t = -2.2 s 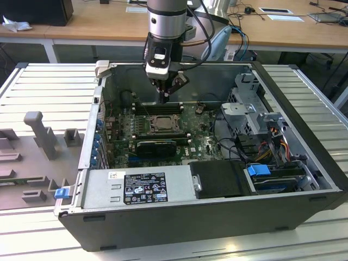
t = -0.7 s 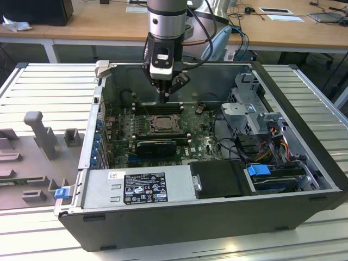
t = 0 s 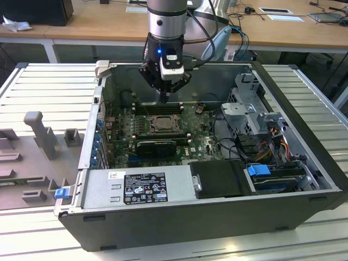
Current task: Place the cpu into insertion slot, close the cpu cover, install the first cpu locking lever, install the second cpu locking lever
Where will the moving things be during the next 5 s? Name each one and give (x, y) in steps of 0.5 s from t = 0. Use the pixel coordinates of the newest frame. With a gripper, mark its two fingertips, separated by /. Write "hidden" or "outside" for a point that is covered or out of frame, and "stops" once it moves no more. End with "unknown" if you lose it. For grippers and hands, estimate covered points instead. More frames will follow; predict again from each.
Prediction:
gripper: (164, 103)/(164, 103) (164, 103)/(164, 103) (162, 103)/(162, 103) (161, 103)/(161, 103) (161, 103)/(161, 103) (159, 102)/(159, 102) (157, 102)/(157, 102) (156, 102)/(156, 102) (152, 103)/(151, 103) (147, 104)/(147, 104) (143, 105)/(143, 105)

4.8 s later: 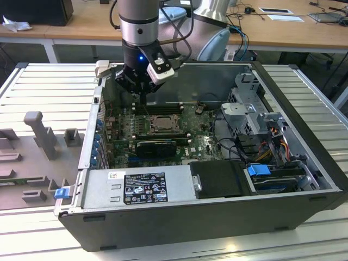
gripper: (144, 104)/(144, 104) (143, 105)/(142, 105) (142, 106)/(142, 106) (142, 107)/(141, 107) (140, 107)/(140, 107) (137, 108)/(137, 108) (136, 107)/(136, 107) (136, 104)/(136, 104) (137, 103)/(137, 103) (144, 103)/(144, 103) (148, 103)/(148, 103)

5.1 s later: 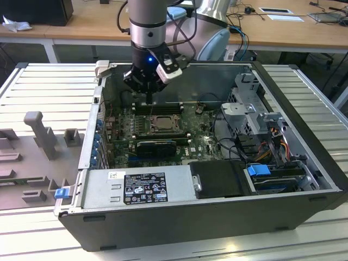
metal cpu locking lever: (151, 109) (162, 110) (162, 110) (162, 110) (162, 110) (162, 110) (162, 110) (162, 111) stops
gripper: (149, 103)/(149, 103) (153, 103)/(153, 103) (156, 103)/(156, 103) (159, 104)/(159, 104) (162, 104)/(162, 104) (166, 104)/(165, 104) (165, 107)/(165, 107) (165, 108)/(165, 108) (166, 109)/(166, 109) stops

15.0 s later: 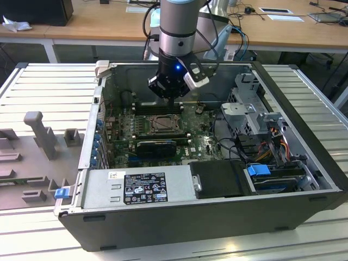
gripper: (170, 108)/(170, 108) (171, 109)/(170, 109) (171, 110)/(171, 110) (171, 109)/(171, 109) (171, 108)/(171, 108) (172, 110)/(171, 110) (172, 113)/(172, 113) (171, 114)/(171, 114) (172, 120)/(171, 120) (172, 123)/(171, 123) (172, 124)/(171, 124)

